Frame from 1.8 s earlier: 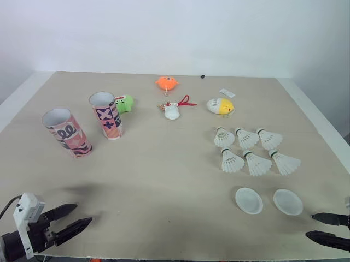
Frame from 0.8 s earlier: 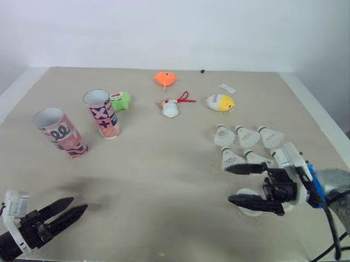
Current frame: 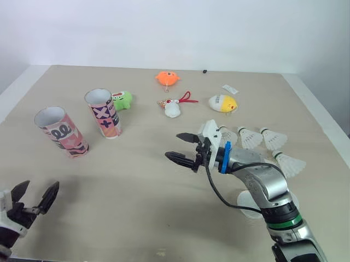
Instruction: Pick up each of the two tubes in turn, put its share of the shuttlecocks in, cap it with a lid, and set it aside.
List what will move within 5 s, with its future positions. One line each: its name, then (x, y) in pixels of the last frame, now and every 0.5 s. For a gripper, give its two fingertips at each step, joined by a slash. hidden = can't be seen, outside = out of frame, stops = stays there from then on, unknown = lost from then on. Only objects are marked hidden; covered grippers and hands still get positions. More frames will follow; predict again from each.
pink tube with looped lettering: (62, 133) (60, 132) (59, 130) (61, 126) (61, 123) (110, 148) (127, 152) (134, 153) (141, 155) (143, 158) (143, 160)
white feather shuttlecock: hidden hidden hidden hidden hidden (233, 161) (236, 160) (240, 161) (243, 162) stops
white feather shuttlecock: (227, 136) (224, 135) (223, 135) (223, 135) (225, 136) (226, 136) (229, 136) (232, 137) (235, 138) stops
white feather shuttlecock: (261, 163) (257, 162) (256, 162) (257, 162) (259, 163) (260, 163) (263, 162) (267, 164) (270, 165) stops
round white plastic lid: (251, 204) (249, 202) (248, 202) (249, 202) (250, 203) (251, 203) hidden hidden (261, 204) stops
left gripper: (30, 180)/(59, 181) (47, 155)/(73, 158) (60, 139)/(85, 142) (62, 134)/(88, 138) (62, 133)/(86, 140) (104, 155)/(108, 171) (117, 154)/(116, 171) (123, 156)/(123, 173) (129, 159)/(130, 176) (131, 162)/(132, 180) (131, 164)/(132, 182)
right gripper: (176, 135)/(165, 154) (178, 138)/(165, 158) (181, 136)/(168, 156) (184, 139)/(171, 160) (187, 145)/(177, 168) (207, 155)/(194, 177) (219, 169)/(198, 183) (227, 171)/(203, 181) (235, 169)/(210, 177) (238, 167)/(215, 173) (237, 166)/(218, 168)

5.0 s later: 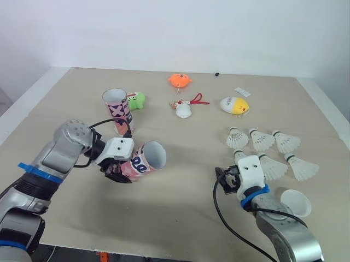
white feather shuttlecock: (244, 163) (231, 154) (208, 156) (194, 153) (180, 151) (168, 152) (157, 156) stops
white feather shuttlecock: (237, 138) (237, 138) (237, 138) (237, 138) (237, 138) (237, 138) hidden hidden hidden hidden (208, 117)
right gripper: (237, 166)/(218, 168) (232, 163)/(225, 164) (211, 166)/(207, 167) (201, 162)/(197, 164) (191, 158)/(188, 161) (184, 154)/(183, 162) (182, 149)/(185, 170) (205, 146)/(200, 159) (229, 143)/(214, 149) (235, 140)/(224, 142) (219, 129)/(214, 131)

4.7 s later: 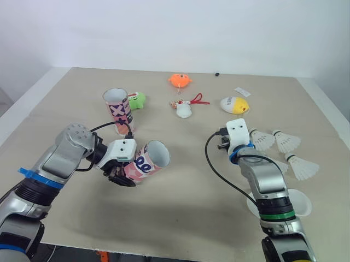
white feather shuttlecock: hidden (208, 117) (187, 137) (174, 151) (171, 154) (164, 155) stops
white feather shuttlecock: (272, 166) (272, 166) (273, 167) (273, 167) (274, 167) (276, 168) (277, 168) (278, 168) (277, 168) (272, 166) (244, 155)
round white plastic lid: (261, 205) (261, 205) (262, 205) (263, 206) (264, 206) (265, 207) (266, 207) stops
right gripper: (232, 139)/(227, 140) (209, 123)/(205, 124) (192, 143)/(188, 146) (180, 152)/(178, 163) (190, 150)/(188, 169) (220, 153)/(215, 170) (250, 161)/(241, 174) (279, 176)/(265, 182) (275, 172)/(261, 176) (270, 172)/(262, 175) (245, 164)/(241, 166)

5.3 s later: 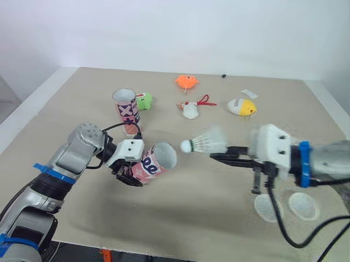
pink tube with looped lettering: (154, 162) (154, 162) (155, 162) (155, 162) (155, 162) (155, 162) (162, 164) (174, 157) (187, 161) (197, 172) (200, 174)
white feather shuttlecock: (206, 142) (182, 148) (169, 153) (164, 156) hidden (164, 157) (170, 156) (177, 147) (188, 149) (198, 162) (201, 166)
left gripper: (142, 168)/(143, 186) (143, 168)/(144, 186) (144, 168)/(145, 186) (143, 168)/(145, 186) (143, 168)/(144, 186) (144, 168)/(145, 186) (154, 171)/(155, 189) (175, 164)/(176, 184) (194, 169)/(193, 189) (203, 179)/(202, 199) (205, 179)/(204, 199)
right gripper: (213, 151)/(209, 156) (193, 153)/(190, 158) (177, 138)/(181, 164) (168, 139)/(170, 156) (157, 154)/(157, 157) (153, 155)/(154, 159) (188, 140)/(189, 144) (228, 145)/(227, 148) (250, 159)/(246, 177) (266, 168)/(263, 195) (265, 176)/(265, 198)

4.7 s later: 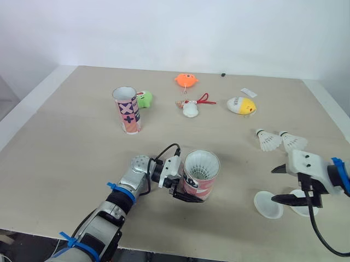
pink tube with looped lettering: (200, 175) (200, 173) (199, 171) (199, 169) stops
white feather shuttlecock: (201, 166) (201, 165) (201, 163) (201, 160) (201, 158) (201, 158) hidden hidden hidden hidden hidden
round white plastic lid: (269, 205) (265, 201) (257, 188) (246, 169) (220, 157) (208, 153) (204, 154) stops
left gripper: (205, 181)/(205, 201) (204, 178)/(203, 198) (204, 176)/(203, 195) (203, 174)/(202, 193) (203, 173)/(202, 193) (202, 173)/(201, 193) stops
right gripper: (271, 172)/(271, 199) (261, 179)/(261, 198) (250, 170)/(250, 182) (239, 150)/(239, 157) (211, 141)/(212, 146) (195, 139)/(197, 143) (191, 142)/(193, 146) (186, 132)/(190, 144) (180, 118)/(188, 141) (190, 123)/(194, 134) (198, 141)/(200, 145)

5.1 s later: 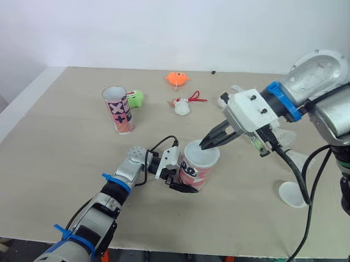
pink tube with looped lettering: (198, 166) (199, 166) (198, 166) (198, 165) (198, 165) (195, 166) (194, 166) (194, 166) (193, 165) (218, 142) (262, 105)
round white plastic lid: (202, 154) (203, 154) (202, 154) (201, 154) (201, 153) (198, 153) (197, 153) (197, 153) (195, 152) (226, 127) (280, 86)
left gripper: (201, 172)/(199, 192) (201, 172)/(200, 192) (201, 172)/(199, 191) (201, 171)/(199, 191) (199, 170)/(198, 191) (195, 167)/(192, 192) (171, 163)/(169, 188) (159, 154)/(156, 182) (160, 150)/(155, 180) (168, 148)/(165, 178) (184, 146)/(183, 174)
right gripper: (200, 145)/(201, 148) (205, 156)/(208, 159) (197, 157)/(201, 160) (193, 154)/(196, 158) (200, 149)/(201, 159) (228, 148)/(225, 173) (228, 160)/(224, 189) (207, 167)/(202, 194) (191, 165)/(185, 190) (207, 145)/(201, 164) (241, 112)/(235, 126)

